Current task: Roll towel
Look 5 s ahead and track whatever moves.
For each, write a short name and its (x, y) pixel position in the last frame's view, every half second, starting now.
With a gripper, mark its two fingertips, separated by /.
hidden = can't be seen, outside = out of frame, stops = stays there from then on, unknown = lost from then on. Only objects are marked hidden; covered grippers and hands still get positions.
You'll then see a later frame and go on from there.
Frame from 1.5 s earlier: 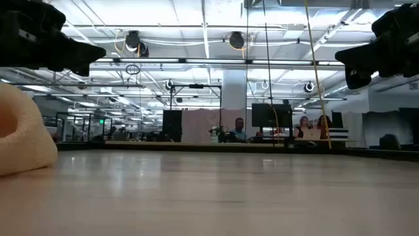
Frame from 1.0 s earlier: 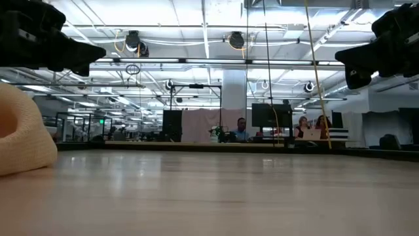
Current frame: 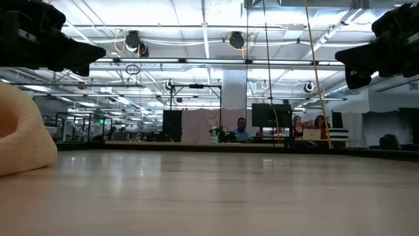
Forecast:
robot's left gripper: (104, 53)/(102, 52) (104, 53)/(102, 52) (104, 53)/(102, 52) (104, 53)/(102, 52) (105, 53)/(103, 52) (107, 56)/(106, 55) (108, 55)/(107, 53) outside outside (114, 22)/(113, 19) (43, 46)/(37, 40)
robot's right gripper: (336, 57)/(336, 57) (336, 57)/(336, 57) (336, 57)/(336, 57) (336, 57)/(336, 57) (336, 32)/(336, 32) outside outside (296, 8)/(296, 8) (278, 47)/(278, 47) (217, 31)/(217, 31) (156, 46)/(156, 46)

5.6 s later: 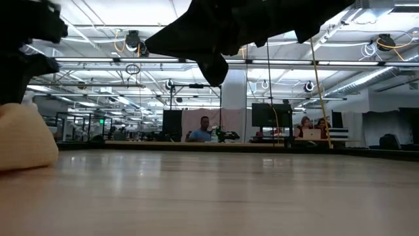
orange waffle-weave towel: (24, 138) (35, 134) (36, 132) (38, 130) (39, 128) (39, 128) (38, 116) (49, 100) (77, 111) (99, 122) (126, 125)
robot's left gripper: (9, 115)/outside (69, 118)/(68, 118) (107, 78)/(105, 78) (1, 55)/outside (13, 59)/outside (15, 78)/(11, 80) (43, 52)/(42, 52) (135, 0)/(135, 0) outside outside (175, 18)/(175, 20)
robot's right gripper: (147, 44)/(147, 44) (162, 49)/(162, 49) (206, 69)/(206, 69) (211, 73)/(211, 73) (210, 73)/(210, 73) (210, 73)/(210, 73) (207, 76)/(207, 76) outside outside/(176, 18) (183, 32)/(185, 34) (236, 15)/(236, 15)

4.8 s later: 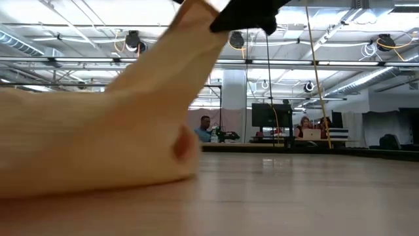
orange waffle-weave towel: (111, 123) (149, 128) (187, 133) (210, 136) (211, 136) (210, 133) (202, 141) (200, 141) (196, 139) (194, 138) (198, 130)
robot's left gripper: (183, 3)/(181, 2) (176, 53)/(178, 55) (181, 67)/(182, 71) (188, 86)/(189, 87) (211, 105)/(212, 109) (208, 80)/(208, 80) (172, 67)/(173, 67) (147, 95)/(146, 96) (138, 115)/(139, 117) (150, 127)/(151, 128) (173, 14)/(173, 14)
robot's right gripper: (215, 25)/(215, 25) (254, 22)/(254, 22) outside outside outside outside (297, 17)/(297, 17) (296, 11)/(296, 11) (294, 10)/(294, 10) (291, 6)/(291, 6) (299, 10)/(299, 10)

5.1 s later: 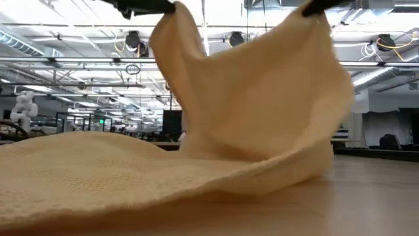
orange waffle-weave towel: (200, 128) (191, 149) (196, 151) (206, 153) (211, 154) (211, 154) (211, 154) (211, 154) (211, 154) (213, 152) (215, 148)
robot's left gripper: (176, 10)/(176, 9) (183, 78)/(185, 78) (152, 102)/(152, 97) (180, 130)/(185, 125) (189, 131)/(199, 128) (198, 121)/(198, 121) (194, 109)/(194, 109) (193, 112)/(191, 127) (197, 132)/(192, 141) (190, 145)/(190, 145) (202, 71)/(201, 71)
robot's right gripper: (305, 17)/(305, 17) (315, 31)/(315, 31) (308, 27)/(308, 27) (301, 27)/(301, 27) stops

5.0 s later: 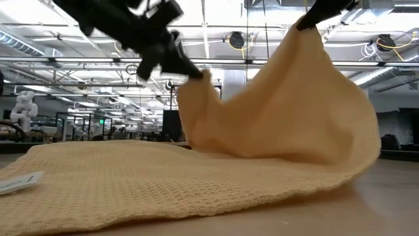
orange waffle-weave towel: (215, 148) (229, 118) (241, 127) (247, 138) (248, 143) (250, 148) stops
robot's left gripper: (202, 71)/(201, 71) outside outside (179, 63)/(179, 63) (165, 101)/(171, 102) (175, 104)/(188, 102) (172, 117)/(197, 113) (174, 127)/(192, 126) (182, 121)/(182, 121) (184, 105)/(184, 105) (173, 68)/(173, 68)
robot's right gripper: (298, 28)/(298, 28) (302, 11)/(302, 11) (299, 22)/(299, 22) (304, 53)/(304, 53) (303, 51)/(303, 51) (300, 49)/(300, 49) stops

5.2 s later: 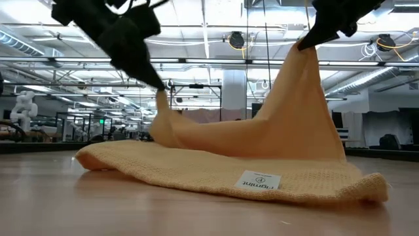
orange waffle-weave towel: (249, 148) (249, 148) (249, 148) (249, 148) (249, 148) (249, 146) (260, 125) (270, 104) (274, 88) (250, 94) (227, 100)
robot's left gripper: (163, 89)/(163, 88) (146, 105)/(160, 95) (150, 134)/(172, 121) (163, 132)/(185, 120) (164, 136)/(175, 132) (172, 118)/(172, 118) (177, 8)/(177, 8) outside outside outside outside
robot's right gripper: (299, 48)/(299, 48) (298, 46)/(298, 46) (297, 44)/(297, 44) (296, 44)/(296, 44) (296, 44)/(296, 44) (295, 38)/(295, 38) (291, 1)/(291, 1) outside outside outside outside

